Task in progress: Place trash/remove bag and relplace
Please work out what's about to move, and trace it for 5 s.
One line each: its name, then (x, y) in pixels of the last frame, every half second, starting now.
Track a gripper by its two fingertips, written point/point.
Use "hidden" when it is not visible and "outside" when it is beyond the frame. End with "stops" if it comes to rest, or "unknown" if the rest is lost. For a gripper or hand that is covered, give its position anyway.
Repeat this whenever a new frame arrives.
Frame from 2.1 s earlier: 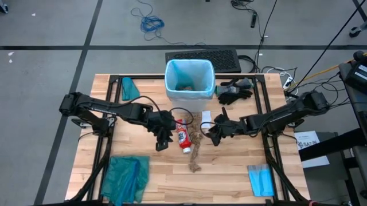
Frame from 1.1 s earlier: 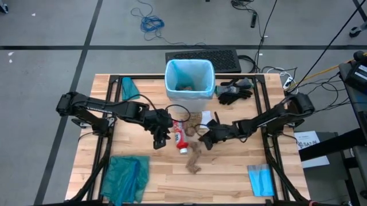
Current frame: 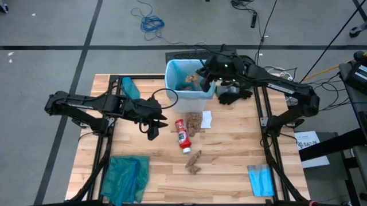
white paper slip: (206, 120) (206, 120) (206, 120) (206, 120) (206, 120) (206, 120) (206, 120) (206, 120) (205, 120) (203, 122) (199, 125)
crumpled brown paper: (192, 79) (190, 89) stops
robot's right gripper: (196, 72)/(196, 72) (198, 73)/(200, 66) (220, 97)/(222, 93) (219, 109)/(221, 108) (218, 112)/(221, 111) (215, 113)/(217, 112) (215, 114)/(217, 113) (212, 114)/(214, 113) (208, 116)/(211, 115) (207, 122)/(208, 121) (202, 126)/(202, 126)

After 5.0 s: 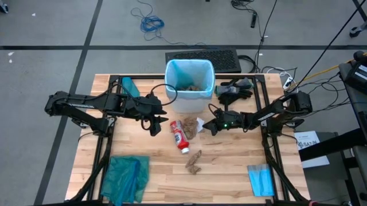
red bottle with white cap: (180, 137) (171, 141) (173, 140) (174, 139) (175, 138) (175, 138) (175, 138) (174, 139) (173, 140) (173, 140) (176, 138)
white paper slip: (199, 125) (193, 131) (191, 104) (191, 83) (188, 90) (188, 90) (188, 90) (188, 90) (188, 90) (188, 90) hidden
large crumpled brown paper: (190, 124) (184, 134) (187, 133) (187, 133) (188, 133) (188, 133) (188, 133) (190, 124) (192, 115) (192, 105) (188, 94)
crumpled brown paper: (190, 134) (186, 145) (188, 152) (190, 151) stops
robot's right gripper: (202, 126)/(202, 126) (201, 130)/(201, 130) (200, 101)/(200, 101) (200, 78)/(201, 78) (197, 84)/(199, 79) (198, 129)/(198, 124) (194, 138)/(196, 133) (192, 136)/(193, 135) (194, 125)/(194, 125) (203, 101)/(203, 101) (198, 79)/(198, 79)

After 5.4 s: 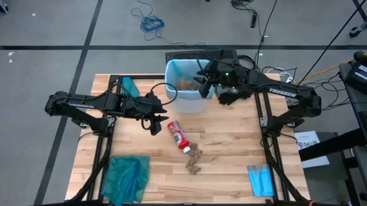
crumpled brown paper: (194, 150) (194, 150) (195, 150) (194, 149) (194, 151) (201, 123) (200, 108) (197, 99) (193, 90) stops
small crumpled brown paper: (194, 169) (194, 169) (194, 169) (194, 169) (194, 169) (194, 169) (194, 169) (194, 169) (194, 169) (194, 169) (201, 174)
robot's right gripper: (194, 78)/(197, 74) (202, 112)/(203, 105) (203, 143)/(204, 137) (197, 151)/(199, 146) (194, 149)/(194, 149) (202, 125)/(202, 125) (202, 76)/(202, 76) (188, 80)/(190, 77) (201, 114)/(201, 106) (201, 147)/(200, 140) (202, 160)/(201, 153)

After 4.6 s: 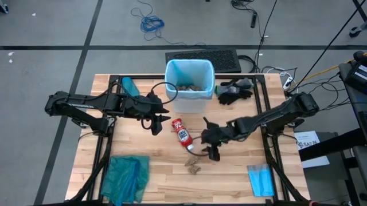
twisted brown paper: (194, 159) (196, 152) (198, 144) (200, 137) (197, 81) (185, 82) (183, 89) stops
small crumpled brown paper: (194, 169) (202, 176) (210, 183) (218, 190) stops
robot's right gripper: (201, 151)/(201, 145) (202, 160)/(201, 153) (198, 156)/(198, 156) (204, 127)/(204, 127) (204, 73)/(204, 73) (192, 77)/(193, 75) (200, 82)/(203, 75) (210, 123)/(210, 118) (212, 147)/(212, 142) (222, 170)/(221, 165) (223, 185)/(221, 181)

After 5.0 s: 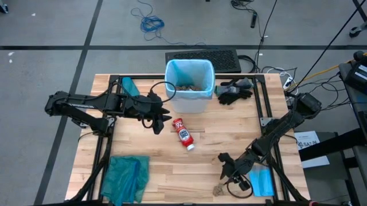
small crumpled brown paper: (218, 190) (218, 189) (216, 179) (202, 142) (190, 81) (188, 80) (187, 88) stops
robot's left gripper: (170, 112)/(172, 117) (174, 120)/(176, 125) (178, 121)/(180, 126) (172, 114)/(173, 120) (170, 112)/(172, 118) (170, 111)/(172, 117) (171, 116)/(173, 122) (183, 127)/(185, 132) (192, 135)/(195, 139) (190, 140)/(193, 145) (182, 150)/(185, 155)
robot's right gripper: (223, 185)/(221, 181) (222, 190)/(219, 186) (213, 181)/(213, 181) (204, 139)/(204, 139) (195, 79)/(195, 79) (188, 73)/(190, 71) (198, 76)/(200, 70) (217, 106)/(218, 101) (218, 121)/(219, 118) (219, 123)/(220, 121) (220, 123)/(220, 120)

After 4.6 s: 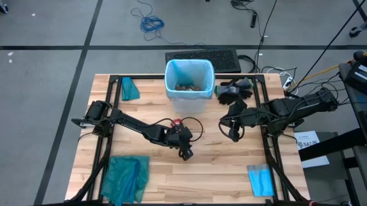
red bottle with white cap: (181, 135) (177, 137) (174, 138) (171, 139) (171, 139) (174, 141) (178, 137) (184, 129) (186, 76) (194, 74) (195, 89)
robot's left gripper: (189, 142)/(192, 146) (179, 151)/(182, 156) (172, 153)/(175, 157) (171, 140)/(174, 144) (171, 132)/(176, 135) (169, 140)/(178, 145) (171, 149)/(178, 155) (184, 134)/(189, 140) (187, 70)/(193, 77) (192, 66)/(201, 74) (187, 66)/(197, 74)
robot's right gripper: (219, 123)/(220, 120) (220, 123)/(220, 120) (220, 123)/(220, 121) (220, 122)/(220, 120) (220, 122)/(220, 120) (221, 122)/(221, 120) (221, 122)/(221, 120) (221, 122)/(221, 120) (221, 119)/(222, 117) (225, 115)/(226, 113) (226, 115)/(226, 113)

